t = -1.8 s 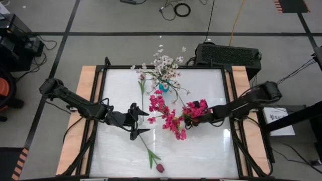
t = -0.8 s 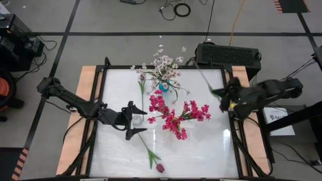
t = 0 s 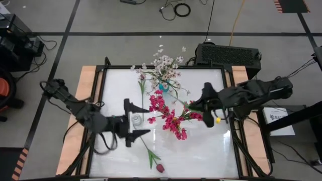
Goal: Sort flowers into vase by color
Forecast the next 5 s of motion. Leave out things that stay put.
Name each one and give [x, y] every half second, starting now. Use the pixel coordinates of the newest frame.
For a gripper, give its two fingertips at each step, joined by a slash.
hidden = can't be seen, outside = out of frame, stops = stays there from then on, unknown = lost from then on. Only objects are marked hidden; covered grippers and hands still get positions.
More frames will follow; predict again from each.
dark red tulip: [185, 106] [174, 111] [170, 114] [171, 118] [173, 121] [171, 134] [157, 140] [140, 153] [132, 166] stops
robot's left gripper: [150, 111]/[150, 129] [159, 105]/[161, 116] [163, 107]/[163, 112] [164, 110]/[164, 111] [163, 112]/[163, 112] [162, 128]/[162, 128] [154, 134]/[154, 135] [149, 139]/[149, 140] [140, 157]/[140, 157] [145, 155]/[145, 155] [145, 157]/[145, 158]
robot's right gripper: [189, 107]/[189, 107] [181, 114]/[181, 114] [174, 118]/[174, 118] [174, 119]/[174, 119] [175, 118]/[175, 113] [201, 101]/[200, 88] [179, 119]/[178, 107] [146, 148]/[144, 136] [145, 151]/[144, 140] [144, 147]/[143, 141] [145, 146]/[145, 139]

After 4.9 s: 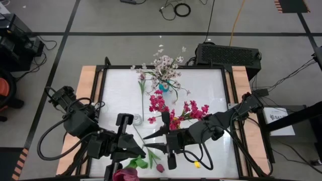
dark red tulip: [133, 166] [133, 166] [138, 165] [143, 165] [146, 166] [144, 152] [139, 137] [128, 134] [130, 137] [128, 137] [119, 110]
robot's left gripper: [145, 156]/[145, 157] [146, 156]/[146, 156] [150, 150]/[150, 151] [151, 150]/[151, 151] [153, 151]/[152, 152] [155, 146]/[154, 147] [154, 132]/[155, 140] [145, 131]/[145, 140] [145, 133]/[145, 139] [143, 137]/[143, 137] [130, 115]/[130, 115]
robot's right gripper: [144, 145]/[144, 140] [146, 147]/[145, 139] [145, 144]/[145, 143] [146, 149]/[146, 142] [147, 151]/[146, 146] [147, 144]/[147, 144] [148, 139]/[148, 139] [149, 139]/[149, 139] [148, 135]/[148, 135] [149, 137]/[149, 135] [179, 136]/[180, 126]

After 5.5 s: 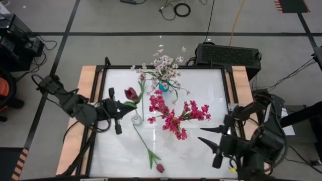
dark red tulip: [133, 100] [133, 91] [134, 93] [131, 93] [131, 94] [132, 94] [135, 97] [137, 99] stops
robot's left gripper: [137, 106]/[137, 106] [138, 98]/[138, 98] [137, 99]/[137, 99] [135, 101]/[135, 101] [134, 101]/[134, 101] [134, 101]/[134, 101] [135, 102]/[136, 105] [132, 108]/[133, 112] [126, 112]/[126, 116] [126, 126]/[125, 132] [137, 151]/[135, 156]
robot's right gripper: [198, 136]/[200, 128] [206, 126]/[207, 122] [201, 133]/[203, 130] [196, 130]/[196, 130] stops

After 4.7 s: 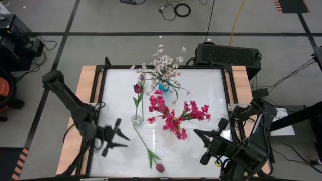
dark red tulip: [151, 154] [151, 154] [151, 154] [151, 154] [151, 154] [148, 160] [131, 159] [118, 150] [115, 151] [118, 151] [125, 150]
robot's left gripper: [130, 140]/[128, 146] [143, 153]/[141, 159] [149, 154]/[147, 159] [149, 147]/[147, 152] [149, 146]/[148, 148] [145, 154]/[145, 154] [127, 155]/[126, 155] [121, 143]/[121, 144] [123, 146]/[123, 146] [126, 145]/[126, 146] [131, 143]/[131, 144]
robot's right gripper: [194, 129]/[194, 129] [194, 130]/[194, 130] [194, 130]/[194, 130] [194, 131]/[194, 131] [194, 131]/[194, 131] [194, 130]/[194, 130] [183, 134]/[184, 132] [144, 139]/[145, 134] [131, 143]/[132, 135] [130, 142]/[131, 134] [130, 137]/[130, 136]

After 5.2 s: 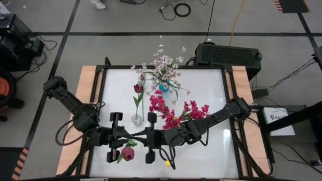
dark red tulip: [128, 149] [126, 140] [124, 137] [124, 134] [122, 136] [124, 129] [136, 118] [146, 112] [144, 107] [146, 104] [147, 105]
robot's left gripper: [133, 141]/[133, 143] [130, 137]/[131, 144] [131, 134]/[131, 139] [130, 133]/[130, 134] [133, 128]/[133, 134] [130, 126]/[130, 127] [135, 118]/[135, 119] [141, 117]/[141, 118] [142, 111]/[142, 112] [142, 108]/[143, 109] [144, 108]/[144, 109]
robot's right gripper: [130, 136]/[130, 136] [130, 136]/[130, 136] [130, 133]/[130, 133] [130, 133]/[130, 132] [130, 132]/[130, 132] [133, 131]/[133, 129] [163, 143]/[163, 133] [178, 150]/[179, 141] [175, 147]/[176, 139] stops

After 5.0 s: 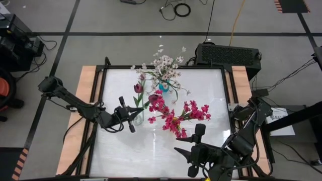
dark red tulip: [147, 105] [148, 104] [148, 105] [148, 106] [146, 109] [144, 112] stops
robot's left gripper: [144, 108]/[144, 109] [144, 108]/[144, 108] [145, 109]/[145, 109] [145, 109]/[145, 111] [141, 112]/[142, 117] [132, 113]/[133, 117] [125, 91]/[128, 94] [123, 91]/[127, 93] [129, 91]/[133, 93] [136, 90]/[140, 92] [139, 89]/[144, 92]
robot's right gripper: [174, 147]/[176, 139] [174, 147]/[176, 139] [174, 147]/[176, 139] [174, 147]/[176, 139] [174, 147]/[176, 139] [174, 147]/[176, 139] [174, 134]/[177, 126] [170, 122]/[174, 116] stops

